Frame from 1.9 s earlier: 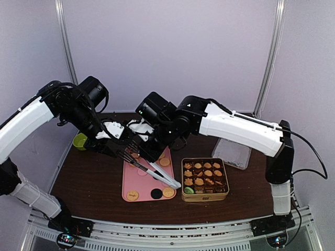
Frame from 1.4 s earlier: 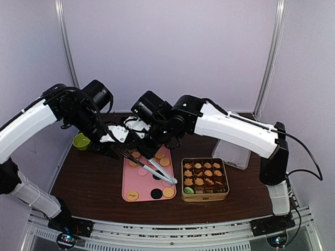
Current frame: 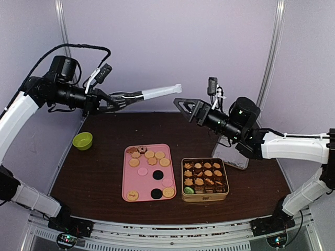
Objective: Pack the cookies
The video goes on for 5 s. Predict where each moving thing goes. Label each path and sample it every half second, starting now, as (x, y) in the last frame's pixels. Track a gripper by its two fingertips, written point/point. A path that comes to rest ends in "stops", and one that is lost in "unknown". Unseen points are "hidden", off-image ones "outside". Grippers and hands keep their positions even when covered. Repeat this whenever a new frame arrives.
white-handled metal tongs: (142, 96) (151, 93) (152, 95) (152, 99) (151, 99) (149, 117) (146, 136) (145, 147) (146, 154) (146, 155) (142, 149)
robot's left gripper: (119, 107)/(119, 107) (124, 105)/(124, 105) (123, 109)/(123, 110) (123, 113)/(122, 113) (122, 112)/(122, 112) (115, 118)/(116, 122) (76, 109)/(90, 120) (79, 122)/(93, 133) (81, 122)/(93, 133) (82, 123)/(95, 134) (92, 136)/(100, 145)
robot's right gripper: (175, 101)/(184, 104) (169, 84)/(169, 87) (166, 86)/(162, 88) (167, 96)/(164, 98) (162, 91)/(160, 92) (156, 105)/(158, 105) (144, 133)/(150, 130) (140, 149)/(147, 143) (139, 152)/(147, 145) (138, 151)/(144, 145) (131, 139)/(136, 135)

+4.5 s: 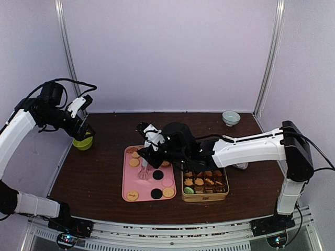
white-handled metal tongs: (147, 155) (142, 150) (141, 143) (142, 138) (140, 137) (141, 135) (141, 134) (140, 132) (140, 135) (140, 138) (141, 139)
robot's left gripper: (82, 122)/(95, 133) (91, 135)/(100, 144) (107, 146)/(112, 157) (118, 152)/(120, 162) (124, 157)/(124, 162) (125, 159)/(125, 160) (125, 160)/(125, 160) (123, 159)/(123, 160) (122, 161)/(122, 162) (122, 163)/(122, 164) (122, 164)/(122, 164)
robot's right gripper: (138, 152)/(145, 146) (131, 139)/(136, 135) (131, 133)/(137, 131) (142, 120)/(148, 119) (140, 118)/(146, 118) (140, 116)/(146, 116) (141, 116)/(149, 116) (144, 128)/(147, 128) (146, 119)/(147, 120) (146, 125)/(146, 125) (142, 130)/(143, 130)

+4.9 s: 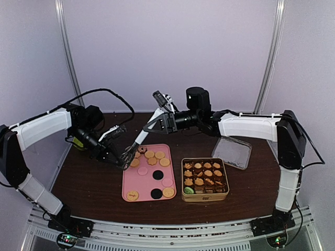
white-handled metal tongs: (141, 139) (142, 140) (146, 139) (149, 138) (146, 145) (148, 152) (146, 151) (143, 152) (142, 153) (146, 155) (147, 155)
robot's left gripper: (122, 164)/(122, 164) (121, 163)/(120, 164) (119, 153)/(118, 165) (102, 145)/(106, 155) (98, 144)/(104, 154) stops
robot's right gripper: (144, 129)/(144, 129) (143, 133)/(144, 133) (147, 129)/(149, 127) (147, 134)/(151, 131) (140, 145)/(146, 141) (143, 152)/(150, 146) (139, 151)/(146, 145) (137, 153)/(144, 147) (137, 156)/(144, 150) (141, 158)/(148, 152) (142, 159)/(147, 153)

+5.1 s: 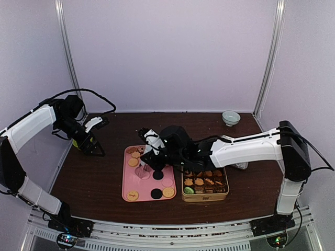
white-handled metal tongs: (147, 155) (147, 143) (184, 148) (208, 161) (210, 164) (210, 165) (208, 165) (208, 158) (209, 164) (209, 165) (206, 157)
pink round cookie: (145, 175) (142, 165) (175, 170) (197, 185) (200, 188) stops
robot's right gripper: (142, 158)/(147, 153) (142, 143)/(148, 138) (188, 149)/(194, 144) (206, 162)/(212, 157) (207, 165)/(213, 160) (207, 165)/(213, 160) (205, 166)/(211, 160) (205, 158)/(210, 153) (206, 164)/(210, 160) stops

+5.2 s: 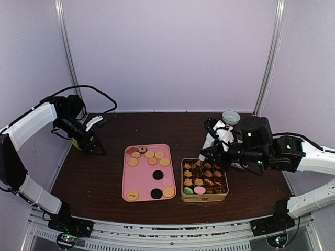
white-handled metal tongs: (205, 150) (154, 135) (149, 137) (147, 140) (148, 140) (154, 138) (182, 133) (216, 157) (217, 163) (218, 162) (188, 138)
tan flower-shaped cookie: (152, 161) (152, 161) (152, 161) (152, 161) (154, 160) (158, 159) (180, 156) (210, 182) (213, 189) (210, 191) (209, 192)
robot's left gripper: (102, 146)/(106, 154) (95, 146)/(101, 156) stops
robot's right gripper: (201, 152)/(205, 148) (150, 135)/(156, 129) (144, 136)/(151, 130) (142, 139)/(148, 134) (144, 141)/(151, 136) (148, 139)/(152, 136) (181, 128)/(185, 125) (214, 156)/(217, 152) (215, 161)/(218, 157) (215, 160)/(220, 155) (194, 133)/(199, 129)

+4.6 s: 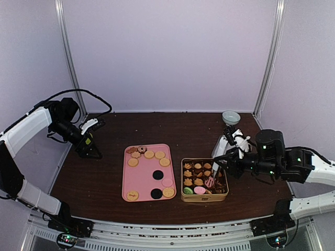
white-handled metal tongs: (218, 162) (180, 132) (136, 121) (130, 130) (132, 133) (136, 137) (139, 139) (135, 135) (135, 136) (134, 137) (148, 130)
tan flower-shaped cookie: (136, 155) (136, 155) (136, 155) (136, 155) (136, 155) (136, 155) (136, 155) (136, 155) (136, 156) (137, 156) (147, 151)
robot's left gripper: (96, 148)/(101, 157) (95, 148)/(100, 158) (88, 152)/(95, 161) stops
robot's right gripper: (215, 159)/(220, 155) (181, 128)/(186, 124) (128, 116)/(133, 113) (127, 127)/(133, 123) (128, 131)/(135, 127) (134, 139)/(141, 135) (137, 139)/(143, 134) (131, 133)/(138, 128) (128, 136)/(136, 131) (130, 137)/(136, 133) (138, 131)/(144, 127)

